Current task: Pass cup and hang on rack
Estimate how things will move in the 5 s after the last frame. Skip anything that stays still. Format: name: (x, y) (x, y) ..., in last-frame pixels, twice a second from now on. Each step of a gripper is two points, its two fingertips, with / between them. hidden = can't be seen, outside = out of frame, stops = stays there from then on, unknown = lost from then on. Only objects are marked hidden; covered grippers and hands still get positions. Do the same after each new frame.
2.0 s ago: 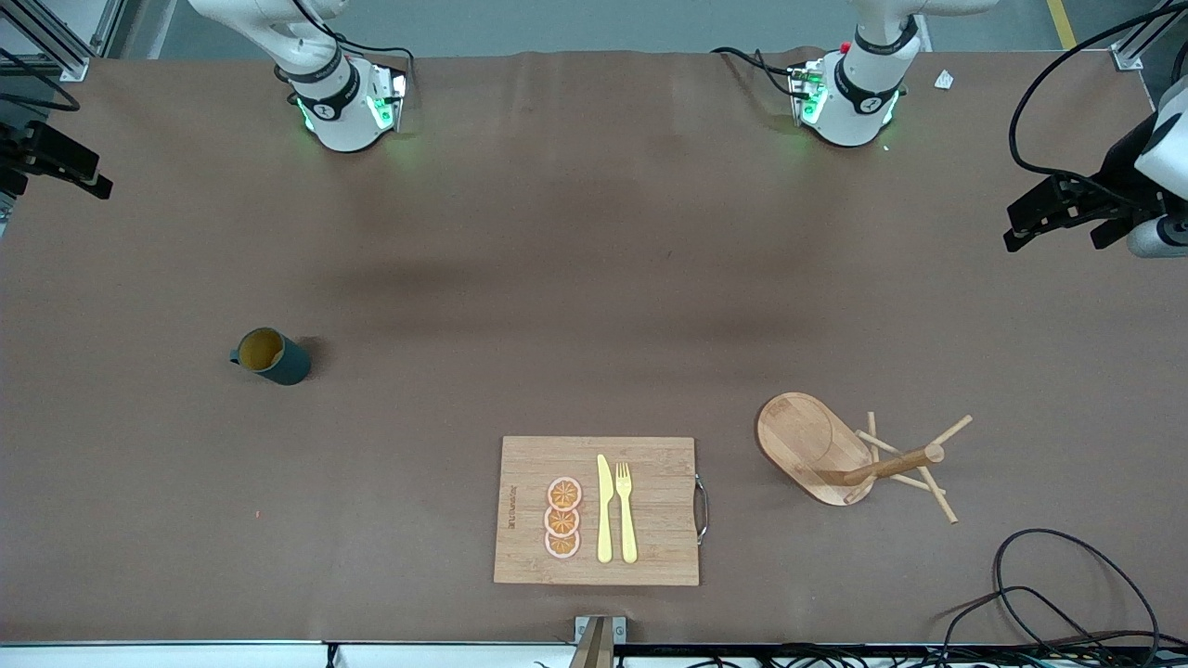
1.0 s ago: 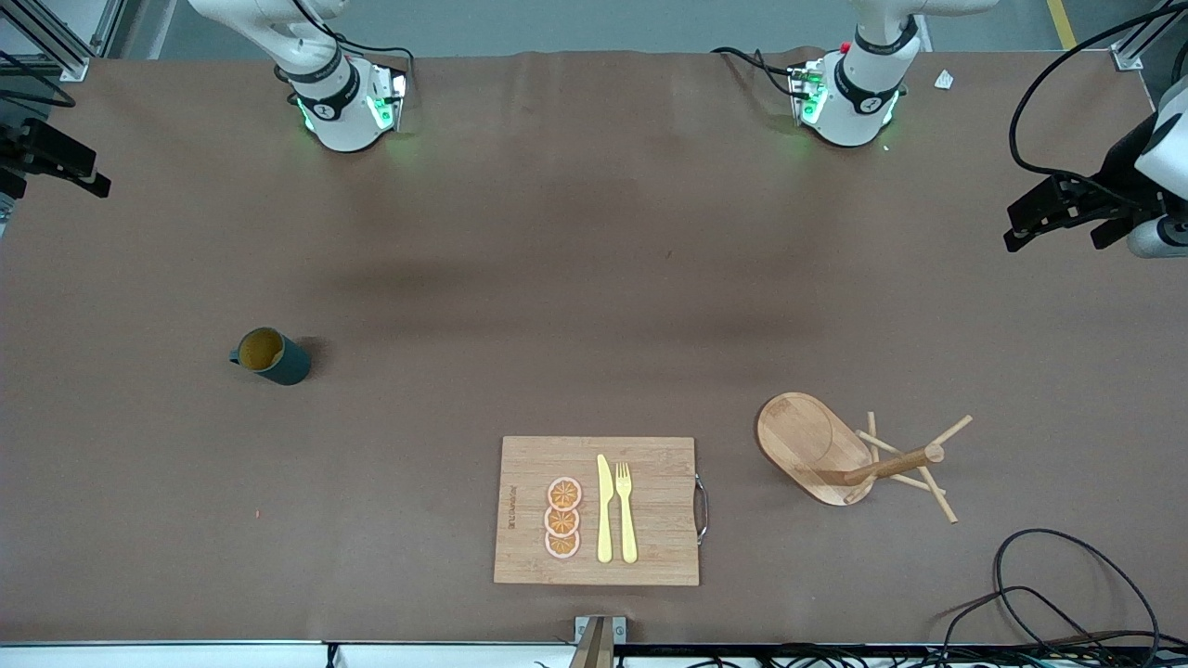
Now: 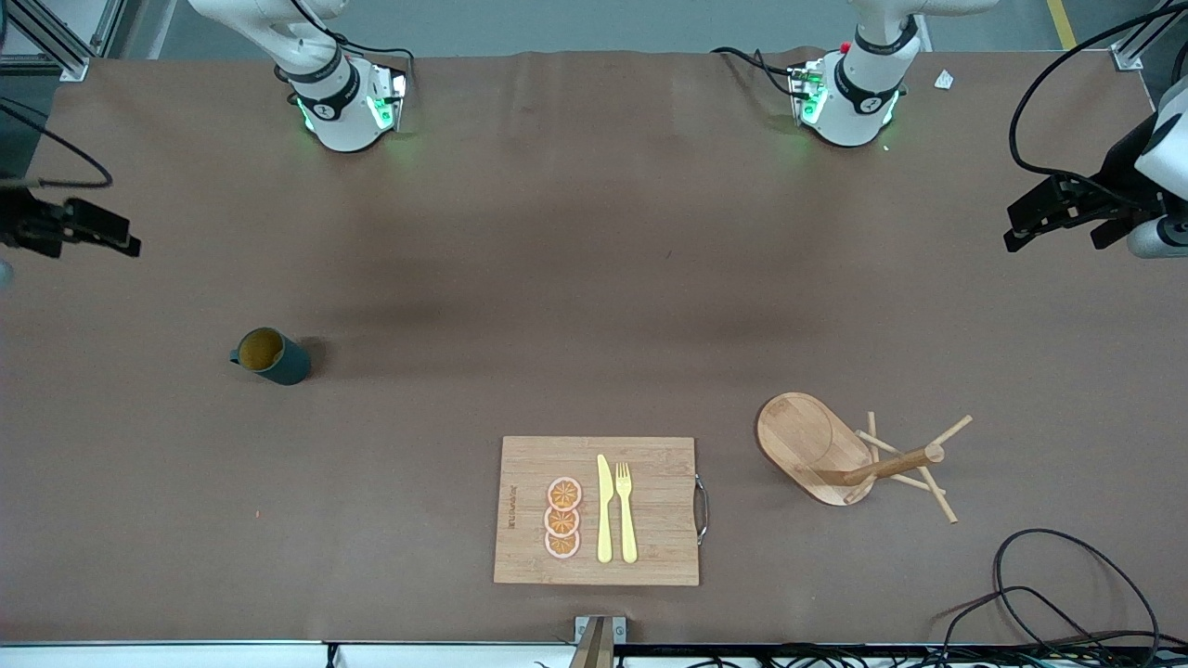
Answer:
dark teal mug: (271, 356) (271, 356) (271, 356) (285, 353) (333, 340) (381, 328) (444, 318) (542, 316) (595, 321) (612, 324) (616, 325)
robot's left gripper: (1011, 245)/(1091, 243) (1015, 246)/(1096, 242) (1013, 249)/(1093, 245) (1018, 251)/(1097, 246) (1021, 251)/(1100, 246) (1021, 251)/(1101, 246) (1021, 251)/(1101, 246) (1021, 251)/(1100, 246) (1020, 251)/(1100, 246) (1011, 252)/(1089, 247) (942, 242)/(1011, 233)
robot's right gripper: (63, 252)/(135, 251) (119, 318)/(181, 295) (209, 356)/(252, 323) (239, 372)/(269, 344) (261, 359)/(263, 357) (307, 341)/(309, 340) (432, 318)/(435, 318) (531, 316)/(533, 315) (579, 324)/(581, 324) (593, 322)/(595, 322) (581, 321)/(609, 320)

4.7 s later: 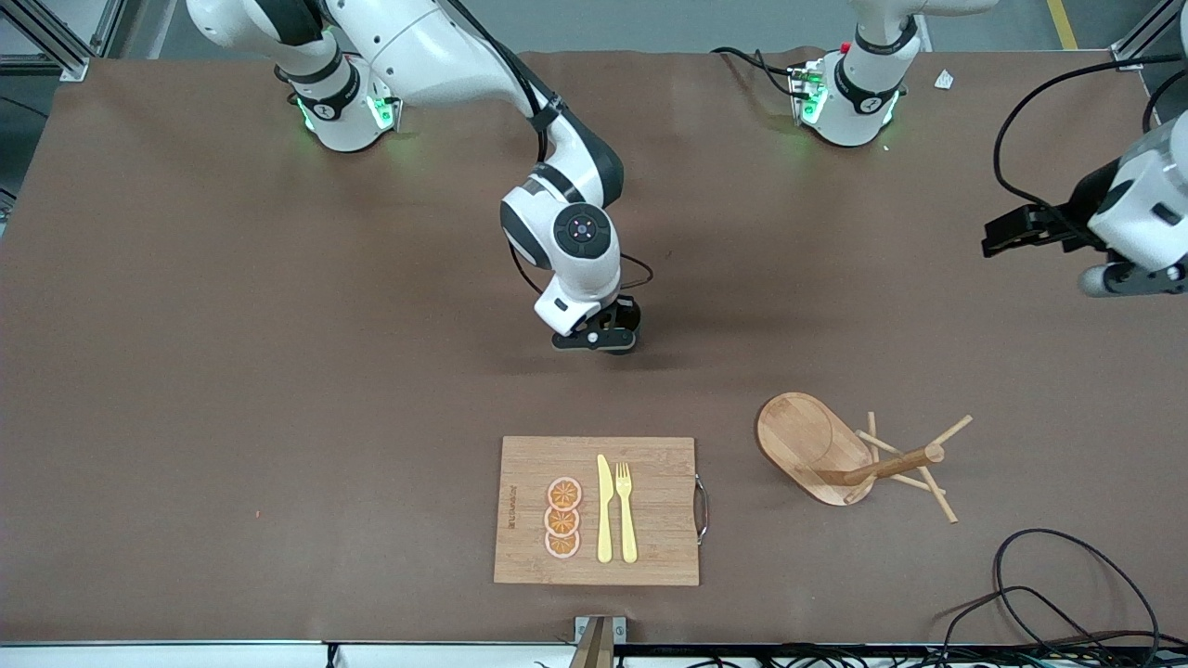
dark teal mug: (616, 325) (616, 325) (616, 325) (616, 325) (616, 325) (616, 325) (616, 325) (613, 328) (612, 333) (623, 359) (649, 392)
robot's left gripper: (984, 249)/(1058, 245) (896, 240)/(962, 219) (813, 234)/(871, 197) (686, 255)/(732, 209) (599, 279)/(639, 240) (584, 304)/(617, 270) (580, 326)/(614, 294) (585, 334)/(609, 311) (585, 331)/(593, 324) (585, 354)/(592, 345) (608, 384)/(614, 373)
robot's right gripper: (591, 324)/(600, 323) (570, 316)/(616, 315) (435, 332)/(495, 336) (240, 337)/(303, 337) (148, 307)/(212, 312) (115, 286)/(180, 290) (95, 280)/(162, 283) (70, 264)/(142, 268) (83, 262)/(153, 266) (66, 244)/(139, 247) (39, 204)/(116, 208)

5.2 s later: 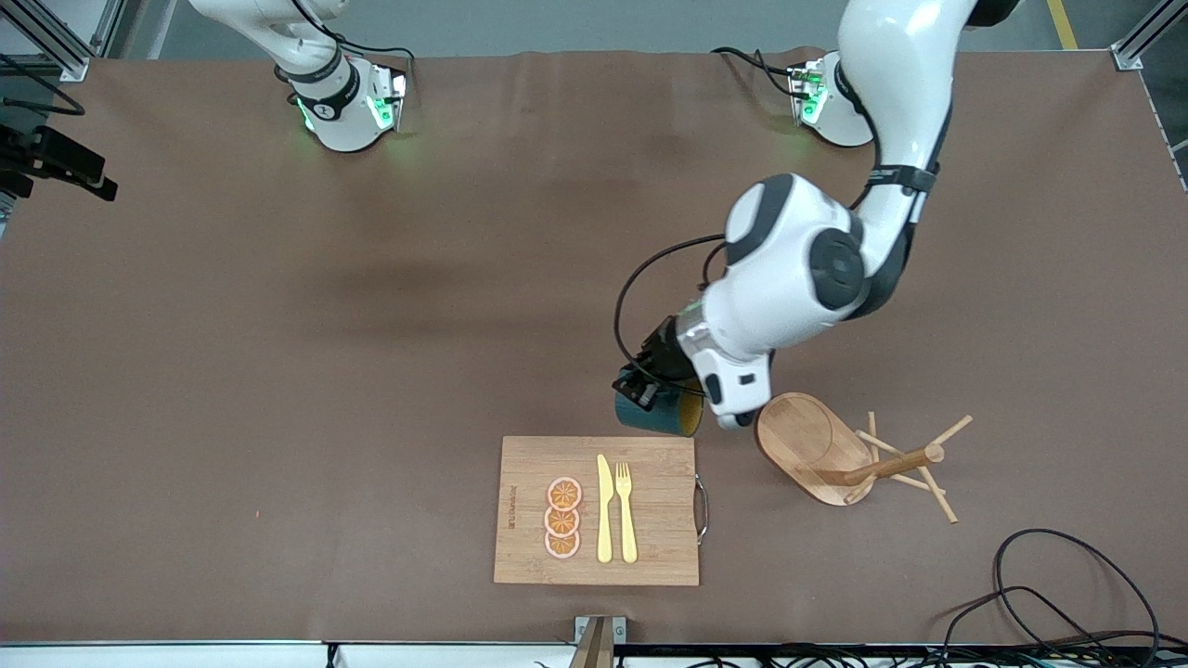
dark teal mug: (659, 405) (749, 427) (811, 429) (847, 429) (864, 430) (852, 445) stops
robot's left gripper: (616, 388)/(621, 376) (723, 408)/(727, 396) (799, 403)/(801, 392) (841, 398)/(842, 390) (861, 398)/(861, 391) (875, 410)/(872, 385) (948, 382)/(953, 347) (970, 291)/(1028, 279) (1018, 268)/(1095, 264) (980, 262)/(1059, 263) (956, 247)/(1036, 244)

